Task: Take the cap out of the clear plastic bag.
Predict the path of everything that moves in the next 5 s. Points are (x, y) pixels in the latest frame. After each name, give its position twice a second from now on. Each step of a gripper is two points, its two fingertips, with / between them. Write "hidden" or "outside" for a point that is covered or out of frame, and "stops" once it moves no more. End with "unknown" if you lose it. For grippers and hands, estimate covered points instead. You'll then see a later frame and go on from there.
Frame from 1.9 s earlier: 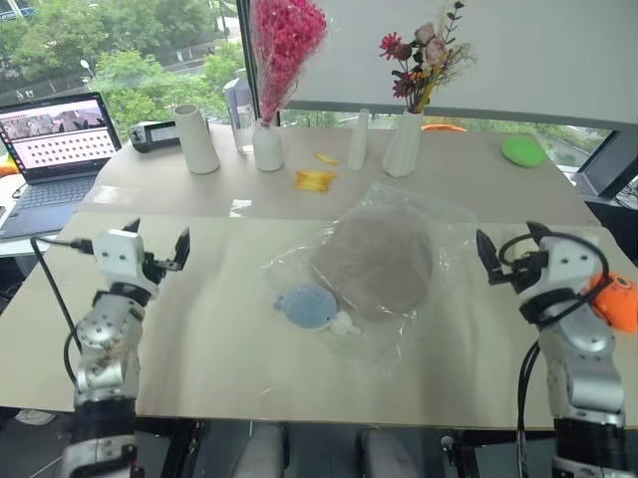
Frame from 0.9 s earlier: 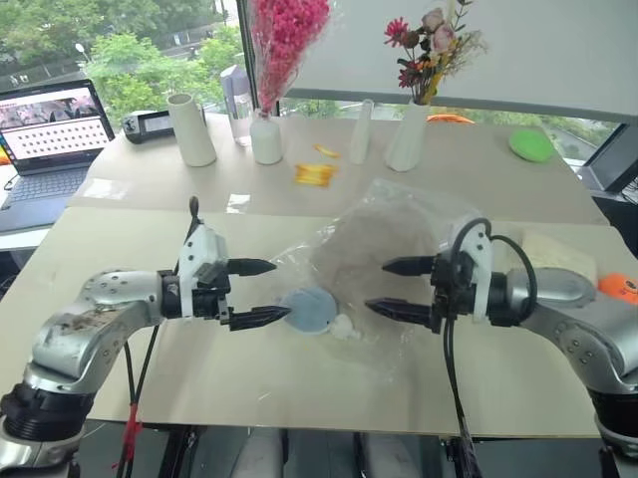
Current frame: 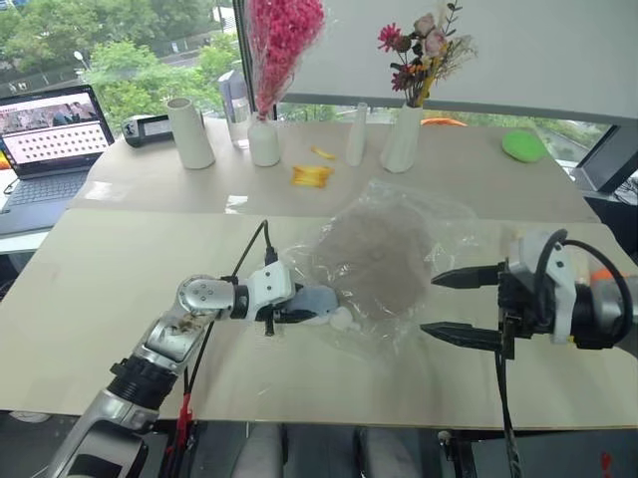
blue whale plush toy: (317, 306) (263, 282) (196, 254) (138, 231) (140, 232) (145, 232) stops
beige cap: (370, 262) (370, 262) (370, 262) (370, 262) (370, 262) (370, 262) (373, 262) (375, 262) (380, 262) (375, 264) (352, 266)
clear plastic bag: (369, 269) (369, 269) (369, 269) (369, 269) (369, 269) (370, 269) (373, 267) (377, 266) (380, 261) (372, 259) (353, 257)
left gripper: (311, 289)/(318, 315) (258, 272)/(268, 288) (194, 246)/(206, 258) (136, 223)/(151, 236) (198, 228)/(221, 249) (251, 238)/(277, 264) (286, 247)/(306, 270) (321, 256)/(335, 275) (342, 263)/(348, 272) (336, 249)/(339, 257) (310, 237)/(310, 245)
right gripper: (420, 327)/(431, 281) (409, 298)/(421, 253) (399, 266)/(411, 224) (392, 241)/(405, 200) (397, 247)/(408, 205) (400, 254)/(411, 212) (400, 255)/(415, 214) (401, 256)/(418, 215) (401, 256)/(421, 215) (403, 248)/(425, 207) (409, 241)/(431, 201)

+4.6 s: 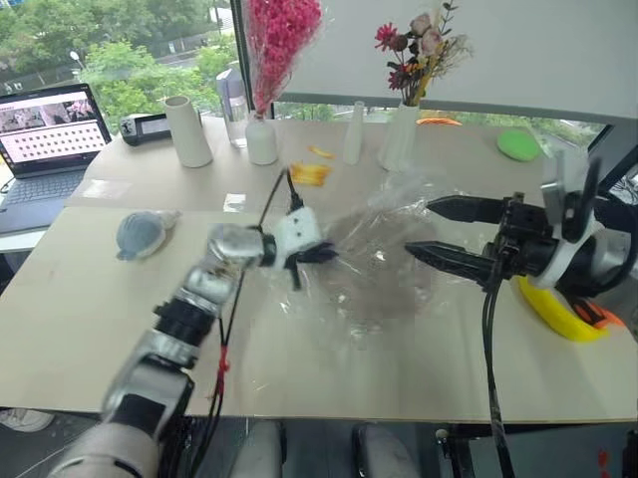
blue whale plush toy: (149, 232) (149, 232) hidden (131, 236) (148, 232) stops
beige cap: (373, 265) (347, 267) (328, 239) (318, 240) (330, 236) (328, 235) (339, 216) (334, 214) (361, 272) (358, 270) (356, 268)
clear plastic bag: (370, 259) (349, 257) (317, 236) (305, 240) (318, 231) (316, 229) (321, 213) (318, 212) (350, 265) (345, 265) (340, 266)
left gripper: (334, 245)/(338, 254) (304, 235)/(303, 243) (264, 206)/(265, 216) (289, 194)/(297, 240) (309, 267)/(306, 315) (317, 274)/(311, 314) (306, 229)/(302, 255) (298, 247)/(298, 253) (303, 280)/(294, 294) (265, 203)/(268, 233) (227, 125)/(242, 171)
right gripper: (404, 246)/(426, 205) (410, 240)/(433, 200) (408, 240)/(431, 200) (404, 269)/(422, 229) (404, 290)/(419, 253) (415, 288)/(433, 251) (420, 278)/(442, 243) (421, 273)/(445, 238) (430, 248)/(460, 214) stops

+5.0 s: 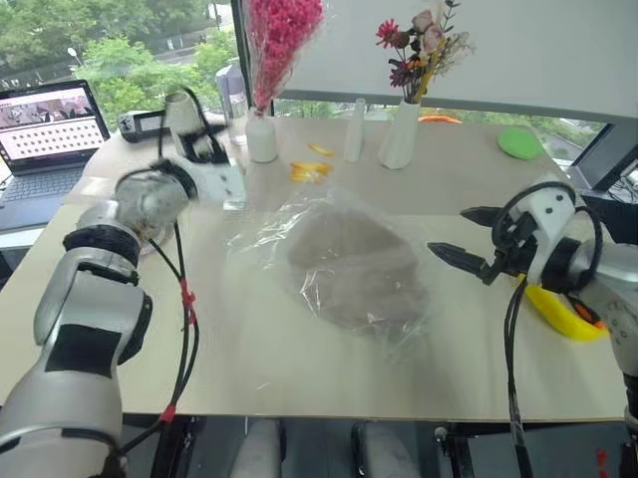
beige cap: (356, 268) (359, 269) (362, 271) (348, 254) (331, 234) (315, 222) (308, 219) (301, 216) stops
clear plastic bag: (340, 266) (342, 265) (344, 264) (329, 246) (311, 225) (297, 211) (294, 209) (291, 206) (292, 203) stops
bundle of yellow toy fries: (310, 173) (310, 173) (310, 173) (310, 173) (310, 173) (310, 173) (308, 168) (306, 162) (309, 157) stops
left gripper: (227, 125)/(242, 171) (282, 171)/(298, 222) (354, 286)/(353, 331) (336, 275)/(334, 307) (311, 261)/(309, 278) (292, 252)/(288, 258) (289, 249)/(291, 269) (286, 247)/(293, 280) (284, 229)/(298, 272) (333, 217)/(343, 267) (305, 219)/(309, 266)
right gripper: (427, 245)/(461, 212) (431, 248)/(464, 216) (431, 252)/(465, 221) (430, 247)/(463, 217) (426, 248)/(459, 218) (421, 246)/(455, 216) (406, 256)/(437, 225) (392, 266)/(420, 233) (380, 273)/(405, 239) (365, 303)/(387, 268) (368, 289)/(391, 256)

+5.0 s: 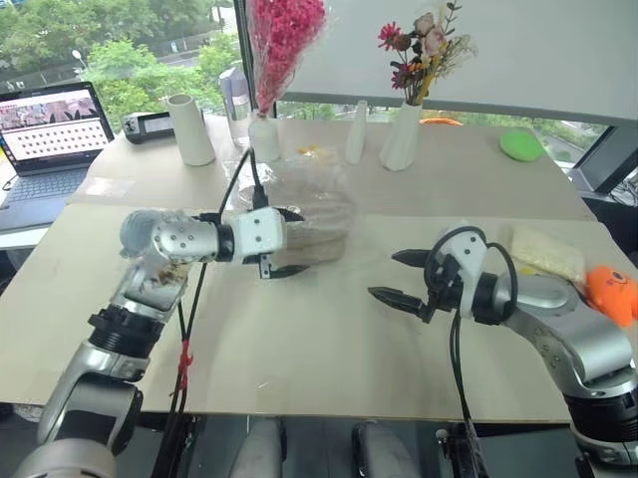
blue whale plush toy: (148, 232) (148, 232) (148, 232) (148, 232) (138, 236) (140, 235) (143, 234) (143, 234) (143, 234) (143, 234) (165, 224)
beige cap: (302, 213) (304, 212) (313, 207) (313, 206) (305, 207) (343, 233) (380, 255) (349, 207) (331, 289) (289, 252) (289, 236)
clear plastic bag: (296, 204) (301, 205) (307, 203) (308, 202) (301, 202) (333, 202) (364, 196) (355, 187) (381, 257) (324, 229) (301, 199)
bundle of yellow toy fries: (312, 156) (314, 154) (314, 156) (312, 157) (304, 157) (306, 160) (309, 162) (313, 167) (311, 170) (309, 165) (330, 172)
left gripper: (305, 219)/(309, 266) (304, 194)/(307, 209) (318, 183)/(314, 194) (326, 186)/(321, 198) (322, 196)/(319, 206) (315, 206)/(313, 213) (315, 213)/(313, 218) (311, 207)/(309, 213) (311, 213)/(309, 219) (255, 183)/(255, 189) (281, 240)/(283, 248)
right gripper: (368, 289)/(391, 256) (351, 297)/(373, 263) (315, 264)/(323, 260) (334, 242)/(338, 236) (332, 249)/(335, 244) (385, 276)/(388, 272) (434, 292)/(437, 288) (565, 88)/(579, 80) (543, 135)/(551, 129) (443, 210)/(447, 205) (419, 208)/(422, 204)

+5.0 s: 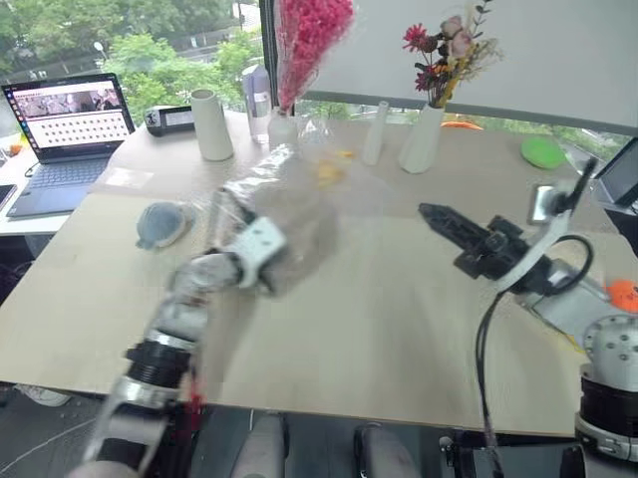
blue whale plush toy: (165, 224) (160, 227) (154, 229) (148, 232) stops
beige cap: (289, 236) (307, 238) (324, 240) (331, 241) (331, 241) (330, 239) (330, 237) (329, 235) (329, 230) (383, 187) (473, 116)
clear plastic bag: (301, 199) (316, 203) (330, 207) stops
bundle of yellow toy fries: (330, 172) (323, 173) (315, 173) stops
left gripper: (281, 240)/(283, 248) (277, 236)/(281, 258) (274, 232)/(280, 267) (283, 194)/(285, 244) (316, 191)/(308, 226) (333, 196)/(329, 202) (356, 191)/(353, 195) (352, 189)/(349, 193) (342, 191)/(339, 196) (332, 204)/(330, 209) (320, 223)/(319, 228)
right gripper: (419, 208)/(422, 204) (402, 232)/(405, 229) (385, 256)/(388, 254) (370, 278)/(373, 275) (357, 304)/(360, 301) (328, 302)/(331, 298) (330, 288)/(334, 284) (322, 282)/(326, 278) (324, 271)/(328, 267) (383, 233)/(389, 229) (481, 171)/(488, 167)

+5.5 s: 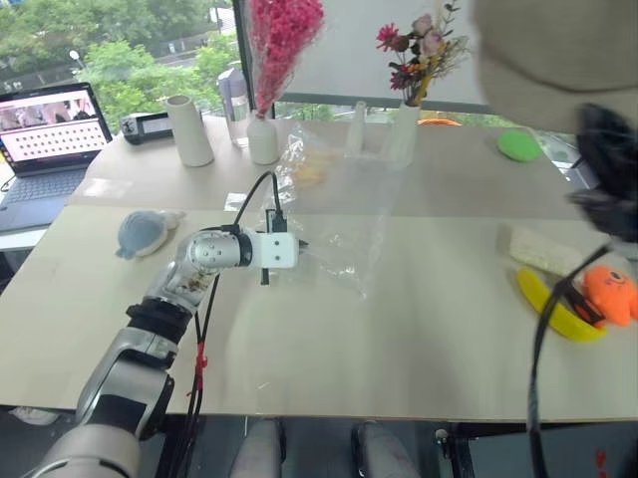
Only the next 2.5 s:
beige cap: (563, 45) (472, 107) (401, 172) (360, 212) (365, 215) (370, 218)
clear plastic bag: (331, 213) (322, 219) (306, 224) (296, 227) stops
left gripper: (308, 243)/(307, 247) (294, 253)/(296, 267) (268, 263)/(277, 284) (237, 265)/(256, 294) (197, 271)/(228, 287) (158, 278)/(199, 280)
right gripper: (578, 110)/(588, 105) (480, 156)/(486, 148) (426, 192)/(425, 181) (399, 216)/(401, 205) (416, 244)/(436, 237) (433, 272)/(471, 269)

